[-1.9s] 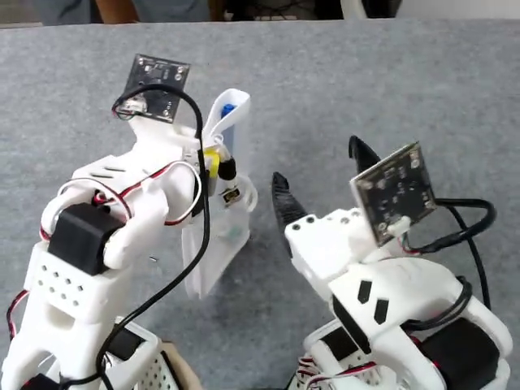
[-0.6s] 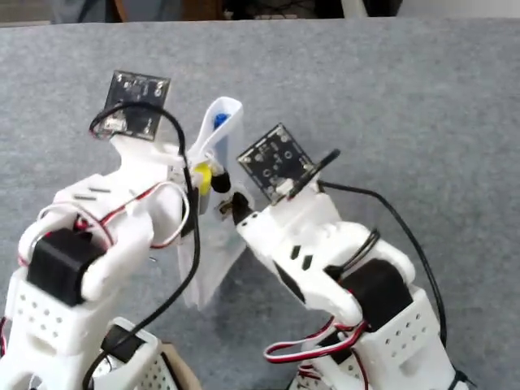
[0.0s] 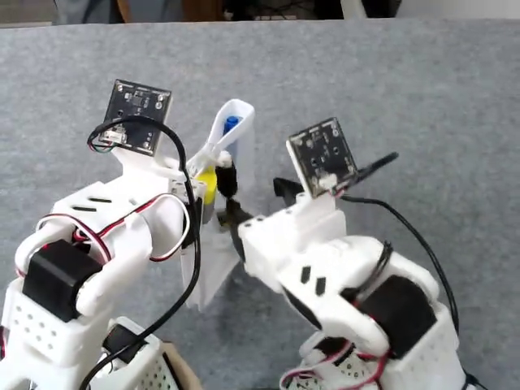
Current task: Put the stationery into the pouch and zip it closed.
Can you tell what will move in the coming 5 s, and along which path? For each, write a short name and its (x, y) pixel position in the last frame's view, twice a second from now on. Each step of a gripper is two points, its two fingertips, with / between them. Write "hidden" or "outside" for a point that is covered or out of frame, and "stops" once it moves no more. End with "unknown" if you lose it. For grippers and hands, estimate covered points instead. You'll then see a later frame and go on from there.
translucent zipper pouch: (214, 208) (214, 210) (215, 210) (211, 207) (213, 212) (214, 216) (211, 226) (206, 239) (207, 246) (206, 253) (203, 256)
dark blue pen: (229, 164) (230, 166) (232, 167) (226, 163) (228, 168) (229, 173) (229, 183) (228, 196) (231, 204) (230, 212) (227, 213)
green and white glue stick: (229, 240) hidden hidden hidden hidden (228, 251) (225, 258) (220, 271) (223, 281) (220, 293) (217, 297)
left gripper: (213, 168)/(201, 163) (214, 170)/(203, 165) (216, 171)/(205, 166) (210, 170)/(199, 165) (212, 174)/(201, 169) (214, 178)/(202, 173) (214, 186)/(202, 181) (212, 198)/(200, 191) (215, 200)/(203, 194) (214, 202)/(202, 196) (212, 202)/(199, 196)
right gripper: (229, 200)/(275, 180) (227, 202)/(271, 175) (218, 197)/(259, 174) (215, 177)/(227, 171) (223, 177)/(235, 169) (231, 177)/(243, 167) (239, 174)/(253, 162) (248, 170)/(265, 156) (253, 165)/(269, 148) (267, 156)/(279, 141) (283, 152)/(293, 140)

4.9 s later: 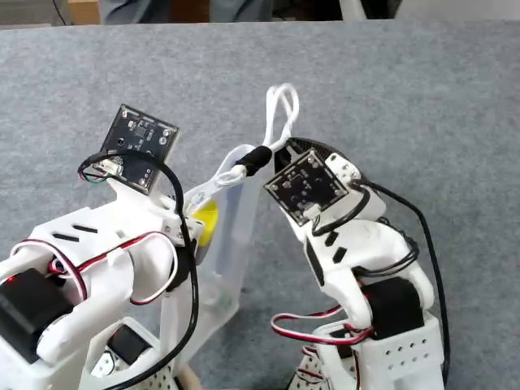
translucent zipper pouch: (204, 256) (198, 254) (199, 257) (213, 269) (221, 276) (221, 276) (221, 275) (219, 268) (217, 263) stops
dark blue pen: (228, 214) (223, 209) (223, 213) (242, 229) (252, 238) (251, 239) (252, 237) (250, 231) (247, 227) stops
green and white glue stick: (218, 298) (214, 291) (213, 291) (222, 302) (227, 308) stops
left gripper: (214, 201)/(202, 195) (200, 205)/(184, 201) (202, 206)/(187, 202) (225, 231)/(213, 224) (233, 255)/(221, 246) (232, 253)/(220, 245) (233, 247)/(221, 239) (231, 225)/(220, 218) (230, 208)/(218, 202) stops
right gripper: (278, 151)/(288, 139) (302, 157)/(314, 146) (305, 170)/(329, 153) (309, 177)/(344, 148) (287, 214)/(313, 175) (258, 188)/(285, 149) (255, 167)/(287, 134) (274, 198)/(307, 164) (274, 229)/(303, 193) (248, 236)/(272, 201) (243, 228)/(262, 200)

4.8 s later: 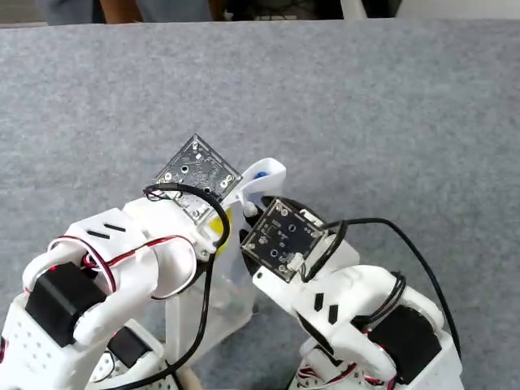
translucent zipper pouch: (217, 262) (217, 262) (217, 263) (214, 263) (209, 267) (204, 274) (197, 278) (195, 280) (212, 252) (256, 182) (256, 146)
dark blue pen: (247, 227) (247, 227) (247, 227) (243, 227) (239, 228) (237, 238) (233, 245) (235, 252) (250, 227) (289, 162) (274, 120)
green and white glue stick: (228, 306) (228, 306) (228, 306) (226, 305) (219, 305) (208, 318) (195, 328) (192, 334) (192, 335) hidden (283, 173)
left gripper: (229, 208)/(218, 202) (229, 208)/(218, 202) (228, 208)/(217, 202) (225, 212)/(214, 205) (224, 221)/(213, 213) (232, 225)/(219, 217) (232, 225)/(216, 216) (225, 229)/(207, 218) (234, 216)/(217, 206) (257, 182)/(245, 174) (250, 164)/(231, 155)
right gripper: (242, 231)/(263, 198) (245, 224)/(261, 203) (251, 218)/(262, 205) (262, 210)/(274, 194) (267, 206)/(279, 188) (273, 195)/(284, 173) (286, 178)/(296, 157) (300, 166)/(311, 147) (305, 157)/(317, 139) (318, 138)/(333, 124) (319, 136)/(330, 128)

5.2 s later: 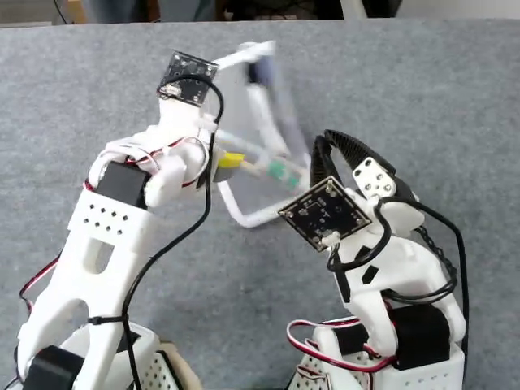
translucent zipper pouch: (252, 135) (249, 141) (245, 146) stops
dark blue pen: (263, 106) (260, 110) (257, 115) stops
left gripper: (245, 158)/(221, 149) (216, 177)/(196, 182) (188, 196)/(171, 214) (182, 220)/(167, 230) (175, 243)/(163, 246) (170, 254)/(159, 254) (166, 257)/(155, 257) (161, 260)/(150, 260) stops
right gripper: (318, 136)/(327, 131) (304, 155)/(328, 138) (289, 173)/(330, 145) (299, 198)/(328, 178) (310, 223)/(326, 212) (314, 235)/(325, 228) (315, 238)/(326, 232) (316, 242)/(326, 235) stops

